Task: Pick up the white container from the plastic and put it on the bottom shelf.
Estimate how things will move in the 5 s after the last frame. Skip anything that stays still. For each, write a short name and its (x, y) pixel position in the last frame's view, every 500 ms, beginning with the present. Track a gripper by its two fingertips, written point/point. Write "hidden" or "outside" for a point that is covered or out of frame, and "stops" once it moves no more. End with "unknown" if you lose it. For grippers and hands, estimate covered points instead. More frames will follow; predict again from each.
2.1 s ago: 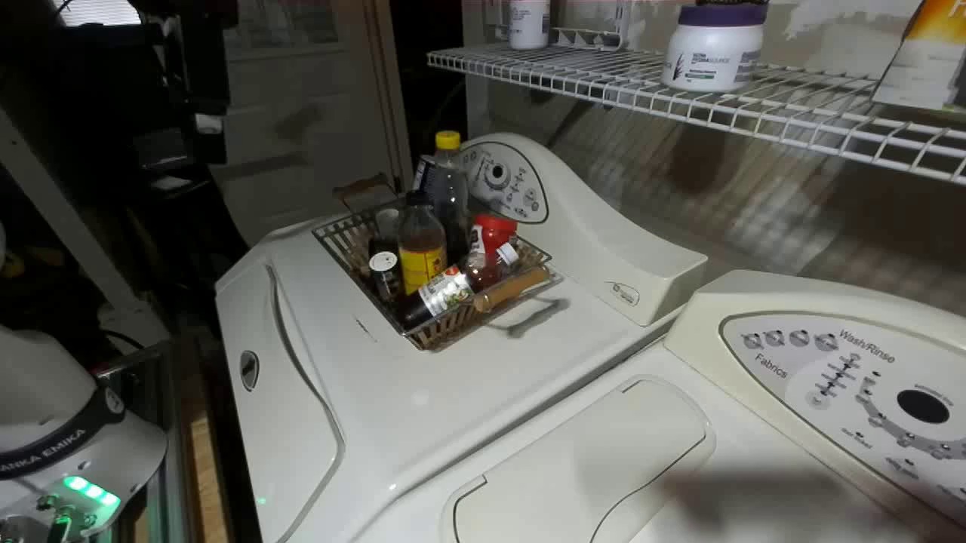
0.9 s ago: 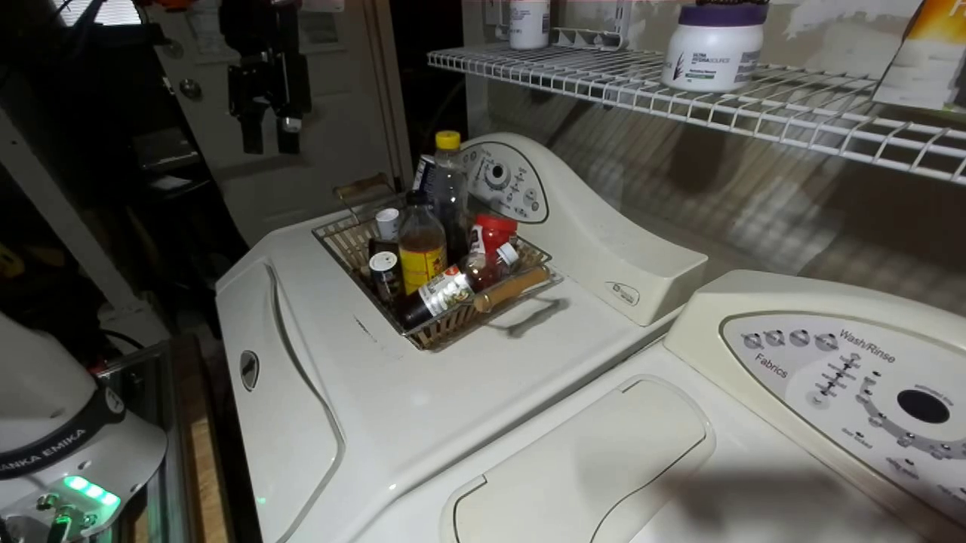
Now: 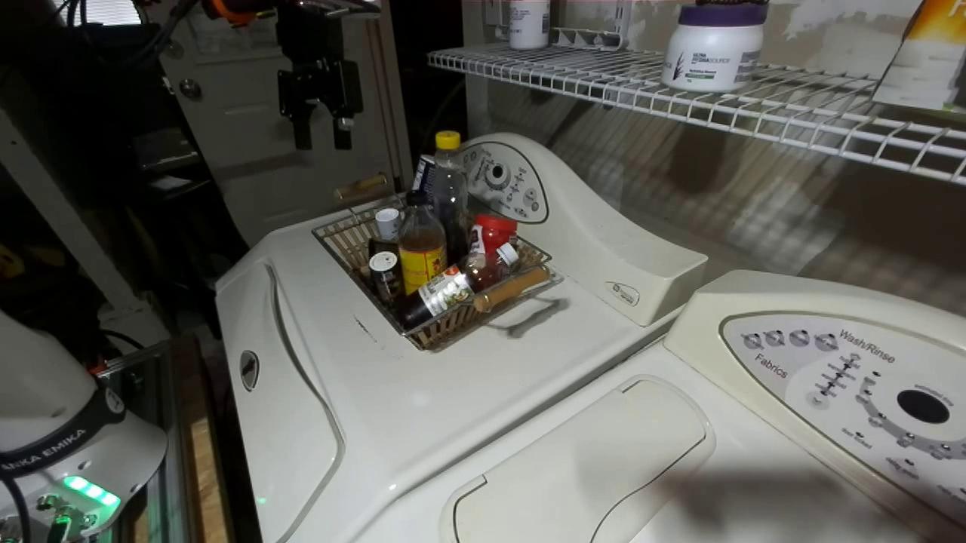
small white bottle: (392, 241) (392, 241) (392, 241) (392, 241) (392, 241) (392, 241) (392, 241) (392, 241) (391, 238) (380, 214) (364, 161)
gripper: (343, 149)/(308, 150) (351, 151)/(318, 152) (378, 163)/(354, 161) (397, 202)/(372, 196) (400, 220)/(375, 208) (394, 231)/(370, 216) (394, 230)/(369, 215) (398, 223)/(374, 208) (396, 227)/(381, 218) (380, 204)/(368, 197) (354, 151)/(342, 147)

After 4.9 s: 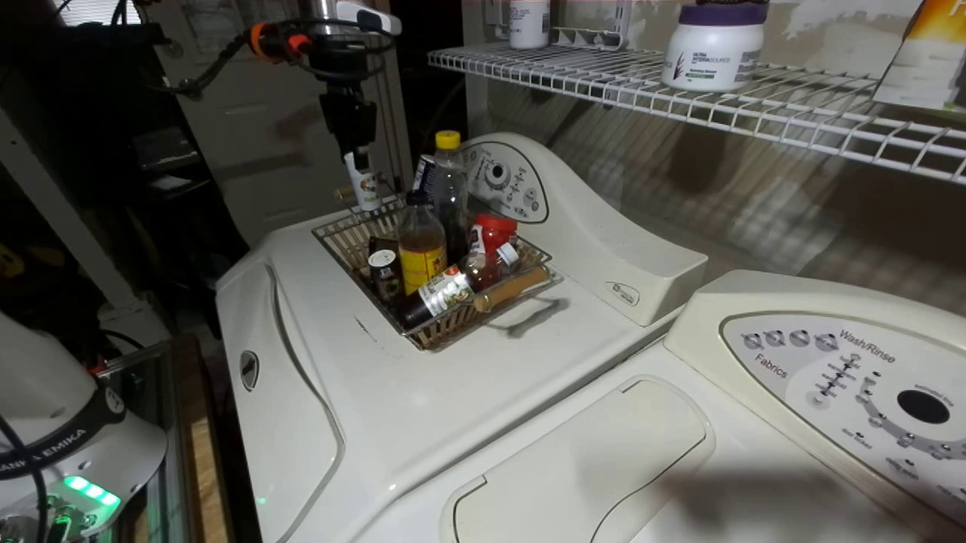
small white bottle: (362, 180) (369, 110) (378, 48) (402, 34) (427, 20) (442, 13) (448, 24) (467, 20) (478, 21) (485, 25) (487, 27)
gripper: (363, 169)/(351, 164) (342, 87)/(330, 86) (378, 24)/(364, 28) (425, 9)/(408, 14) (436, 2)/(419, 7) outside (447, 10)/(435, 8) (463, 7)/(456, 2) (472, 10)/(469, 3) (476, 18)/(476, 10) (477, 19)/(479, 11)

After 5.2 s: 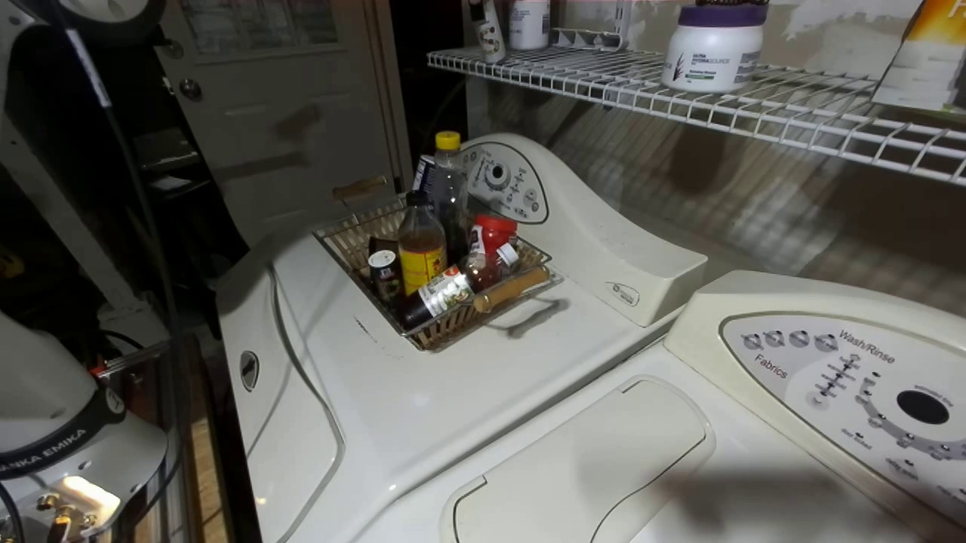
gripper: (478, 18)/(480, 10) (483, 16)/(485, 8) (484, 20)/(488, 7) (484, 21)/(489, 4) (483, 3)/outside outside outside outside (443, 14)/(409, 30) (443, 19)/(408, 32) (416, 47)/(381, 50)

